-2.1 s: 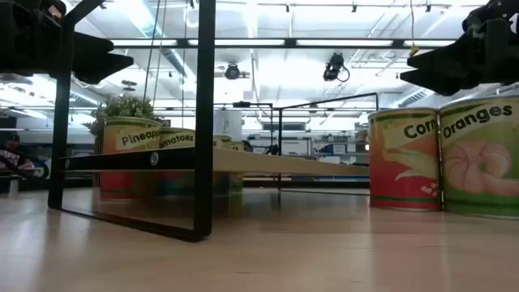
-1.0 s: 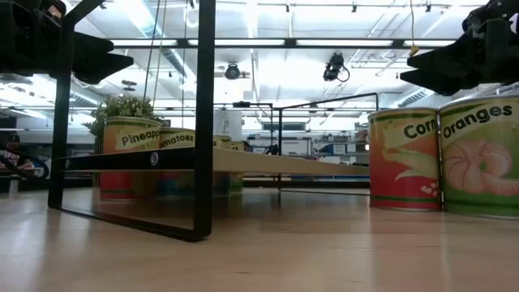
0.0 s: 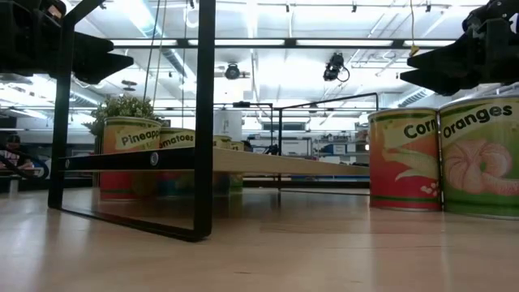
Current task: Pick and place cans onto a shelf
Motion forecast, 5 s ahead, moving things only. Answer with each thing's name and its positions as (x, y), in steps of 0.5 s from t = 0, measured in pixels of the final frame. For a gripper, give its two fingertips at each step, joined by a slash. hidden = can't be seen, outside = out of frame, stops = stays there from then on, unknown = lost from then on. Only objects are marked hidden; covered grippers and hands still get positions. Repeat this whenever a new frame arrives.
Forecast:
robot's left gripper: (134, 62)/(115, 48) (133, 69)/(113, 33) (133, 47)/(114, 12) (129, 27)/outside (130, 29)/outside (125, 17)/outside stops
robot's right gripper: (404, 65)/(398, 77) (404, 65)/(398, 77) (405, 41)/(399, 66) (409, 2)/(399, 33) (387, 23)/(379, 47) (352, 57)/(347, 72) (365, 77)/(359, 90) (377, 118)/(393, 121) (386, 122)/(402, 124) (375, 122)/(393, 127) (396, 142)/(414, 144)

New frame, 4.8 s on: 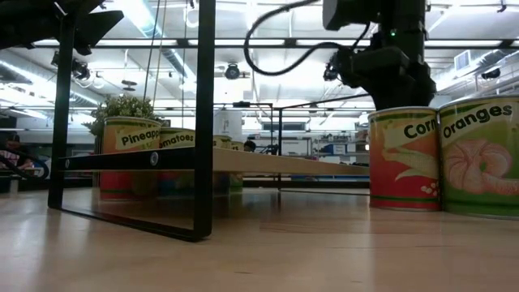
blue cherries can: hidden hidden hidden (357, 95) (307, 85) (289, 113) (293, 129) (297, 135) (297, 135) (296, 135) (293, 136)
robot's right gripper: (388, 138)/(406, 141) (408, 142)/(422, 144) (401, 124)/(411, 129) (349, 70)/(358, 82) (299, 62)/(310, 78) (275, 93)/(284, 100) (286, 119)/(294, 126) (280, 88)/(289, 95) (319, 103)/(316, 92) (302, 121)/(301, 101) (297, 110)/(293, 92)

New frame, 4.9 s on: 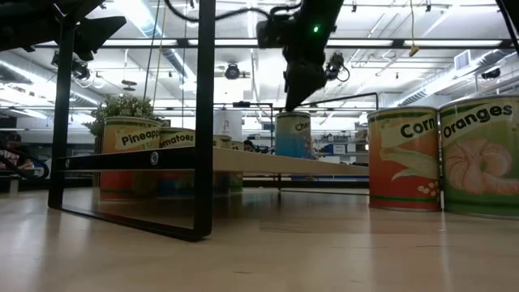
red corn can: (404, 159) (404, 159) (404, 159) (404, 159) (404, 159) (405, 159) (405, 148) (361, 106) (339, 110) (325, 126) (322, 131)
robot's right gripper: (288, 110)/(287, 91) (315, 130)/(306, 105) (308, 124)/(300, 101) (341, 121)/(345, 127) (362, 118)/(373, 130) (388, 118)/(398, 131) (412, 137)/(410, 146) (366, 79)/(363, 86) (333, 101)/(329, 110) (330, 118)/(325, 124) (329, 118)/(324, 124)

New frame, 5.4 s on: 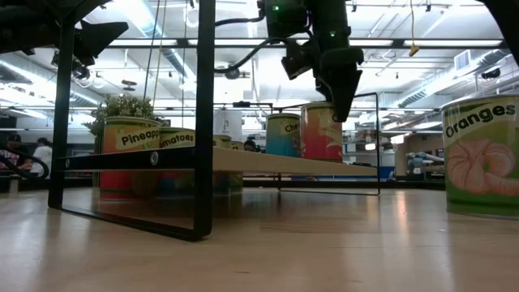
green oranges can: (489, 157) (489, 157) (489, 157) (489, 157) (489, 157) (491, 157) (462, 150) (385, 132) (307, 115) (308, 123) (312, 127)
robot's right gripper: (343, 120)/(337, 122) (312, 90)/(310, 88) (315, 118)/(311, 99) (336, 85)/(328, 90) (417, 83)/(391, 100) (486, 113)/(434, 131) (503, 116)/(450, 130) (376, 47)/(367, 72) (288, 71)/(294, 83) (285, 102)/(295, 111) (308, 57)/(293, 60)

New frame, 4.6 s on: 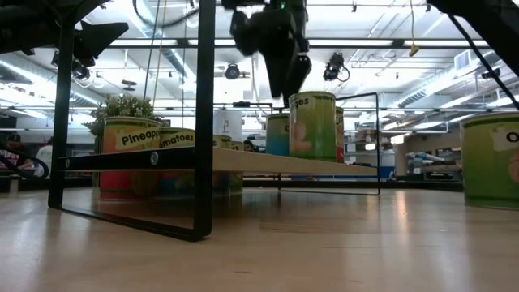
green oranges can: (312, 127) (312, 127) (298, 128) (283, 130) (280, 130) (275, 131) stops
green oranges can: (499, 161) (499, 161) (499, 161) (499, 161) (499, 161) (499, 161) (499, 161) (499, 161) (502, 161) (449, 127) (375, 103)
robot's right gripper: (277, 95)/(288, 105) (312, 59)/(294, 57) (336, 102)/(311, 85) (297, 110)/(285, 91) (280, 112)/(272, 93) (273, 87)/(266, 71) (368, 67)/(355, 78) (441, 119)/(450, 129) (487, 138)/(503, 146) (478, 128)/(489, 139) (367, 82)/(374, 94)

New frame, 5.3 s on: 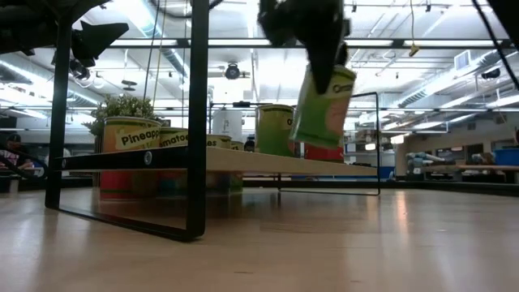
green oranges can: (323, 106) (311, 125) stops
robot's right gripper: (323, 92)/(329, 100) (310, 113)/(318, 120) (316, 106)/(321, 108) (308, 101)/(314, 99) (289, 80)/(294, 75) (262, 94)/(257, 87) (260, 110)/(259, 106) (268, 120)/(265, 115) (259, 111)/(255, 104) (252, 76)/(243, 73) (335, 29)/(315, 49)

